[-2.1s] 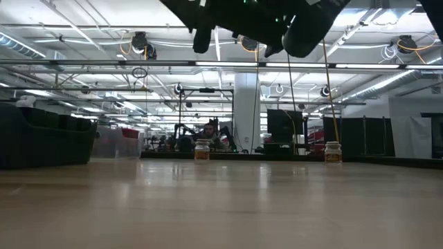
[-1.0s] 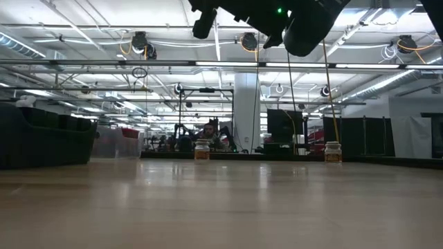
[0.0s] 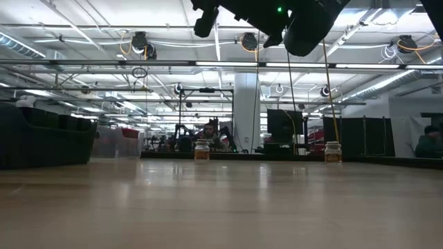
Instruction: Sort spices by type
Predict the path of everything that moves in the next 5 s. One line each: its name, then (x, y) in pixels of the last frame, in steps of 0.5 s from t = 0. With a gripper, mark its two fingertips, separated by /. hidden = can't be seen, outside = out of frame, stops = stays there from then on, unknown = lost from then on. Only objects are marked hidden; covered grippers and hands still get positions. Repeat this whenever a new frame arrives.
robot's right gripper: outside outside outside outside outside outside outside outside/(173, 0) outside stops

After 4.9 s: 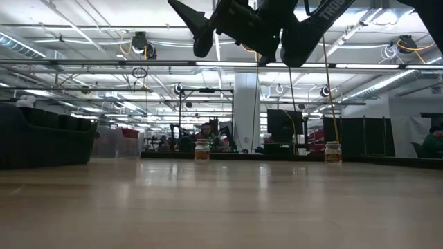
robot's left gripper: outside outside outside outside outside outside outside outside (134, 14)/outside (135, 23)/(122, 5) (134, 27)/(121, 10)
robot's right gripper: outside outside/(168, 3) outside/(168, 2) outside/(168, 2) outside/(170, 1) (213, 21)/(213, 48) (251, 67)/(250, 79) (256, 94)/(259, 104) (278, 112)/(288, 113) (312, 124)/(325, 124) (325, 135)/(338, 134)

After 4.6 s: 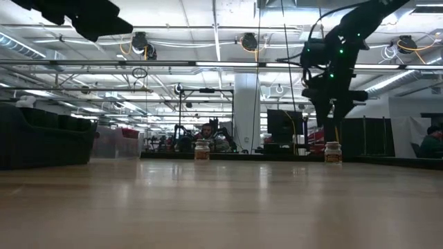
small glass spice jar with orange label: (333, 152) (330, 152) (326, 152) (319, 153) (316, 152) (316, 152) (316, 152) (314, 152) (299, 138) (260, 92) (242, 59)
robot's left gripper: (133, 28)/(119, 12) (134, 27)/(121, 10) (134, 28)/(120, 12) (133, 28)/(120, 12) (133, 28)/(120, 12) (134, 28)/(120, 12) (134, 26)/(120, 11) (134, 26)/(120, 11) (138, 25)/(126, 10) (174, 17)/outside (199, 30)/(199, 16)
robot's right gripper: (319, 128)/(332, 127) (327, 139)/(340, 138) (319, 145)/(332, 144) (314, 152)/(326, 151) (313, 156)/(326, 155) (314, 157)/(328, 158) (308, 161)/(322, 162) (308, 165)/(318, 165) (293, 153)/(299, 155) (245, 101)/(245, 107) (232, 69)/(231, 74)

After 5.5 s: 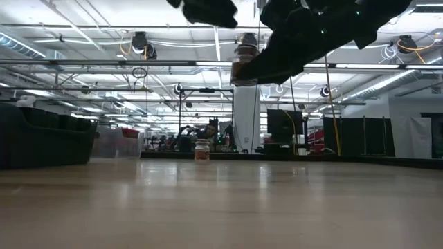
small glass spice jar with orange label: (245, 65) (247, 67) (247, 68) (247, 68) (247, 67) (246, 65) (246, 64) (245, 64) (225, 44) (199, 15) hidden
robot's left gripper: (234, 25)/(233, 13) (250, 48)/(251, 42) (255, 64)/(256, 58) (254, 61)/(255, 55) (252, 54)/(253, 47) (251, 55)/(252, 48) (250, 57)/(250, 50) (250, 56)/(251, 50) (240, 42)/(239, 35) (168, 4)/outside (18, 12)/outside
robot's right gripper: (238, 78)/(236, 83) (240, 82)/(238, 86) (240, 82)/(238, 86) (240, 81)/(237, 85) (240, 82)/(237, 85) (238, 78)/(236, 82) (237, 77)/(235, 81) (237, 76)/(235, 81) (250, 84)/(246, 89) (258, 93)/(254, 98) (255, 89)/(252, 95)

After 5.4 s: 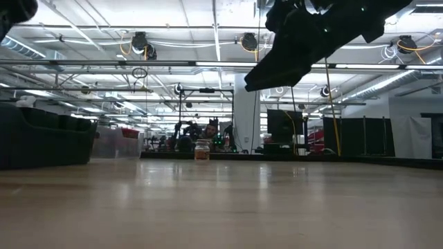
robot's right gripper: (246, 82)/(247, 89) (238, 66)/(240, 76) (238, 67)/(240, 77) (239, 68)/(240, 77) (239, 68)/(240, 77) (228, 34)/(228, 46) outside/(234, 12) outside/(405, 36) outside outside outside

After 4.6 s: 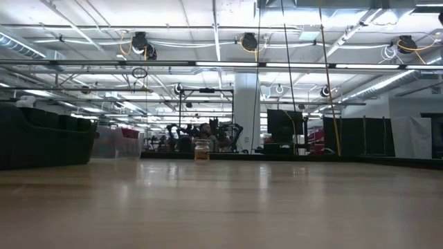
small glass jar of brown spice: hidden hidden hidden (353, 34) (262, 4) (239, 64) (204, 136) (205, 145) (210, 151) stops
robot's left gripper: outside outside outside outside (180, 0)/outside outside outside (138, 27)/outside (136, 33)/(93, 6) (156, 48)/(127, 29) (210, 97)/(195, 93)
robot's right gripper: outside outside outside (365, 32)/(342, 55) outside (242, 60)/(233, 74) (203, 143)/(199, 150) (203, 143)/(200, 149) (204, 138)/(199, 143) (252, 60)/(244, 69) (302, 30)/(297, 46)

